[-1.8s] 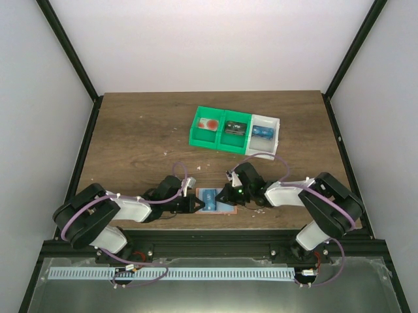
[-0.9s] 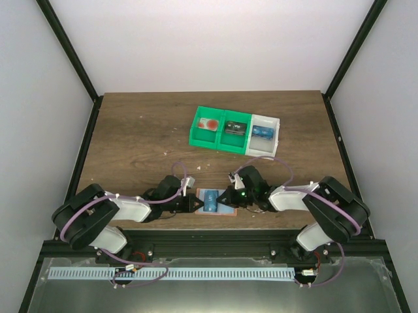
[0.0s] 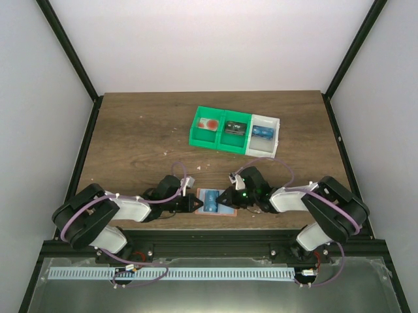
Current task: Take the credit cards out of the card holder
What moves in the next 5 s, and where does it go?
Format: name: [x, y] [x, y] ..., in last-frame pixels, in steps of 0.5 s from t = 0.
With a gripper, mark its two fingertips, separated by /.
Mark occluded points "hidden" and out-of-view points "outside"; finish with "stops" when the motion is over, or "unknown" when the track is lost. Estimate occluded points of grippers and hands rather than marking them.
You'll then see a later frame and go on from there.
blue credit card: [211, 201] [211, 201] [212, 201] [212, 201] [213, 200] [217, 198] [225, 193] [229, 186] [223, 180] [217, 183] [216, 189]
robot's left gripper: [203, 202]/[203, 202] [203, 202]/[203, 202] [203, 202]/[203, 202] [202, 202]/[202, 202] [203, 202]/[203, 202] [202, 201]/[202, 201] [202, 201]/[202, 201] [202, 200]/[208, 199] [208, 192]/[212, 189] [211, 188]/[212, 187] [210, 192]/[210, 192]
robot's right gripper: [217, 199]/[218, 200] [218, 199]/[218, 199] [221, 199]/[223, 200] [220, 199]/[222, 200] [218, 199]/[219, 199] [223, 195]/[223, 195] [232, 191]/[232, 191] [235, 185]/[235, 185] [230, 180]/[230, 180] [223, 183]/[223, 183] [223, 184]/[225, 184]

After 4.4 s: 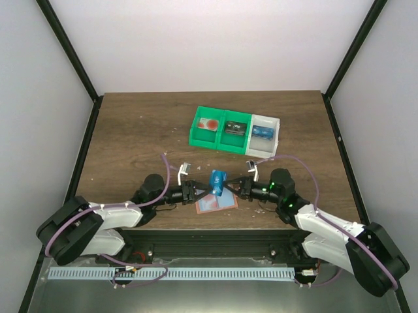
blue credit card: [217, 183] [216, 188] [216, 199] [215, 205] [215, 206] [215, 206] [216, 203] [220, 187] [238, 147] [259, 131] [263, 128]
robot's left gripper: [211, 188]/[212, 187] [210, 191]/[210, 191] [208, 204]/[208, 204] [208, 209]/[208, 209] [208, 209]/[208, 209] [209, 209]/[209, 209] [208, 205]/[209, 207] [195, 187]/[207, 190] [187, 183]/[203, 187] stops
robot's right gripper: [224, 183]/[224, 183] [223, 185]/[224, 186] [226, 184]/[229, 182] [225, 195]/[227, 194] [224, 196]/[225, 195] [223, 197]/[225, 196] [224, 196]/[224, 196] [227, 183]/[227, 183] [247, 142]/[247, 142] [270, 127]/[270, 127] [274, 126]/[274, 126]

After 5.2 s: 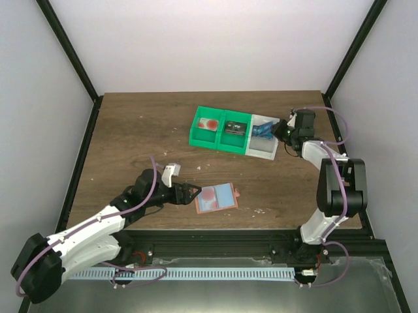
robot's left gripper: [186, 185]/[201, 188] [185, 186]/[200, 188] [185, 185]/[200, 188] [182, 188]/[197, 191] [182, 191]/[197, 193] [183, 191]/[199, 192] [189, 190]/[203, 190] [194, 192]/[207, 189] [194, 193]/[207, 190] stops
robot's right gripper: [273, 125]/[273, 125] [270, 123]/[270, 123] [268, 125]/[268, 125] [268, 124]/[269, 124] [268, 121]/[272, 124] [272, 114]/[277, 118] [263, 135]/[268, 138] [240, 171]/[246, 172] [229, 188]/[235, 189] [230, 195]/[236, 195] [221, 192]/[228, 193]

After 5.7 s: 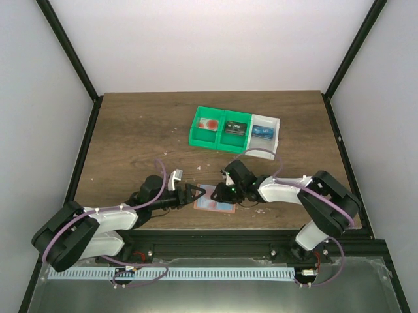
salmon card holder with clear sleeves: [216, 198] [215, 201] [214, 204] [214, 205] [213, 206] stops
white card with red circles: [208, 197] [208, 200] [207, 203] [207, 204] [206, 205] stops
robot's left gripper: [195, 195]/[205, 190] [196, 195]/[205, 190] [199, 198]/[207, 193] [199, 201]/[208, 195] [200, 200]/[209, 194] [200, 200]/[209, 194] [199, 200]/[208, 194] [200, 200]/[209, 194] [203, 200]/[210, 194] [211, 203]/[217, 197] [216, 204]/[222, 198]
robot's right gripper: [211, 197]/[216, 197] [217, 202]/[217, 202] [216, 204]/[216, 204] [214, 204]/[214, 204] [215, 205]/[215, 205] [214, 206]/[214, 206] [213, 206]/[213, 206] [212, 206]/[212, 206] [210, 205]/[212, 205] [221, 189]/[225, 190] [231, 184]/[236, 185]

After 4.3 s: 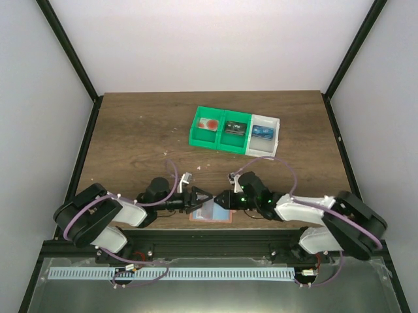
robot's left gripper: [206, 201]/[212, 195] [216, 204]/[222, 198] [217, 205]/[224, 199] [207, 200]/[213, 193] [194, 191]/[203, 188] [190, 201]/[190, 201] [195, 207]/[195, 207] [196, 208]/[196, 208] stops
robot's right gripper: [215, 199]/[218, 199] [230, 183]/[235, 183] [232, 185]/[236, 186] [229, 188]/[234, 189] [222, 195]/[226, 195] [211, 201]/[215, 201] [210, 203]/[214, 203] stops

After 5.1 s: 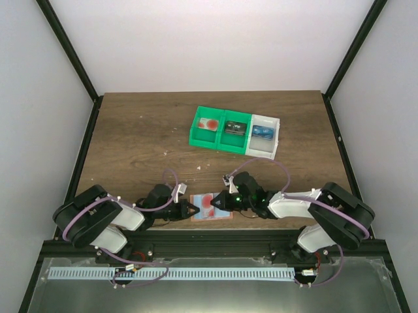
white card with red circles: [208, 205] [209, 205] [212, 204] [218, 199] [222, 189] [214, 182] [208, 183] [206, 191] [207, 200] [207, 205] [207, 204]
robot's left gripper: [199, 209]/[199, 209] [199, 209]/[199, 209] [199, 208]/[199, 208] [199, 208]/[199, 208] [199, 198]/[206, 196] [203, 187]/[208, 184] [203, 188]/[203, 188] [201, 197]/[201, 197] [200, 207]/[200, 207] [200, 209]/[200, 209] [200, 200]/[202, 203]
robot's right gripper: [211, 202]/[211, 202] [213, 201]/[213, 201] [215, 200]/[215, 200] [222, 195]/[222, 195] [227, 186]/[227, 186] [219, 172]/[219, 172] [214, 183]/[215, 183] [222, 179]/[224, 178] [216, 194]/[217, 192] [214, 197]/[215, 195] [214, 193]/[214, 193]

